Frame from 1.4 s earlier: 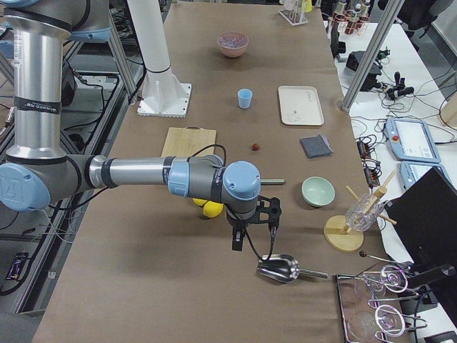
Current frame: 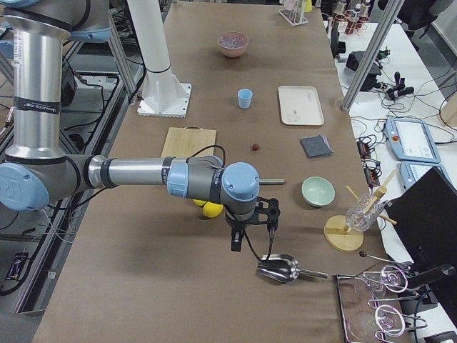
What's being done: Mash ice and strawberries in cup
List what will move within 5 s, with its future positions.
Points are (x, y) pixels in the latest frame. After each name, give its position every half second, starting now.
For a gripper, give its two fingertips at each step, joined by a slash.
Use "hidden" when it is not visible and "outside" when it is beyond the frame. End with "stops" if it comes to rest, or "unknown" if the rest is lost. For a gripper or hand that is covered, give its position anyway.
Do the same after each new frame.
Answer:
robot's left gripper: outside outside outside outside outside outside/(273, 4) (271, 17)/(268, 23) (263, 19)/(260, 25) (248, 23)/(245, 29) (245, 25)/(242, 30) (245, 25)/(242, 31)

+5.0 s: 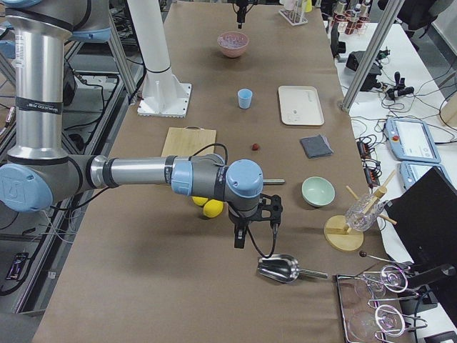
clear ice cube: (231, 46) (231, 46) (231, 46) (231, 46) (231, 46) (231, 46) (231, 46) (232, 47) (241, 48) (249, 50) (258, 52)
robot's left gripper: (245, 25)/(242, 31) (244, 28)/(240, 33) (241, 33)/(236, 38) (240, 39)/(235, 44) (239, 42)/(234, 47) (236, 45)/(232, 49) (235, 47)/(232, 50) (234, 48)/(233, 50) (236, 45)/(235, 47) (246, 43)/(245, 44) (261, 55)/(259, 55)

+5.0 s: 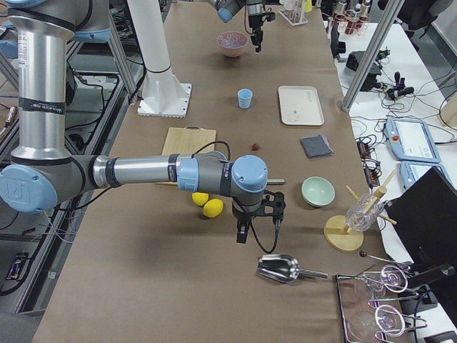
clear ice cube: (258, 51) (255, 66) (254, 75) (253, 82) (252, 88) (247, 90) (245, 91) hidden hidden hidden hidden
robot's left gripper: (261, 54)/(259, 55) (259, 69)/(257, 70) (255, 80)/(254, 82) (254, 86)/(253, 88) (255, 90)/(253, 91) (252, 92)/(250, 93) (255, 84)/(249, 90) (272, 55)/(267, 63) (271, 28)/(266, 37) (259, 19)/(256, 28) (250, 24)/(247, 32)
robot's right gripper: (245, 211)/(242, 237) (245, 212)/(242, 238) (244, 212)/(241, 238) (244, 212)/(242, 238) (245, 211)/(242, 237) (246, 210)/(242, 236) (248, 208)/(245, 233) (250, 203)/(248, 228) (252, 201)/(250, 226) (252, 199)/(252, 224) (253, 197)/(253, 222)

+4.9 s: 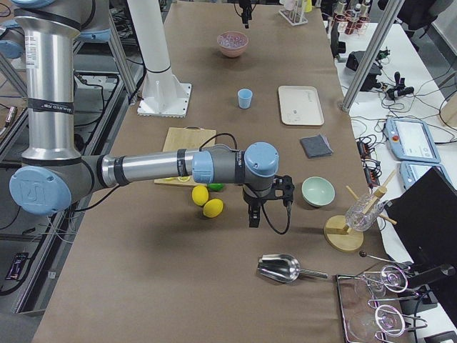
robot's left gripper: (253, 22)/(250, 30) (244, 26)/(240, 34) (237, 30)/(233, 38) (233, 34)/(229, 40) (229, 37)/(225, 42) (228, 37)/(224, 43) (227, 36)/(224, 42) (226, 36)/(222, 42) (224, 38)/(221, 43) stops

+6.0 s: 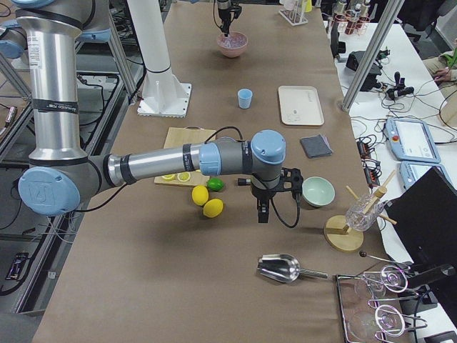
clear ice cube: (226, 37) (236, 49) (245, 60) (250, 71) (249, 81) (249, 91) hidden hidden hidden hidden hidden
robot's left gripper: (230, 37)/(228, 38) (242, 42)/(241, 43) (251, 58)/(250, 60) (250, 74)/(249, 75) (249, 87)/(248, 89) (251, 92)/(250, 93) (251, 83)/(248, 88) (258, 48)/(253, 56) (252, 29)/(249, 37) (243, 24)/(244, 32) (241, 32)/(242, 39)

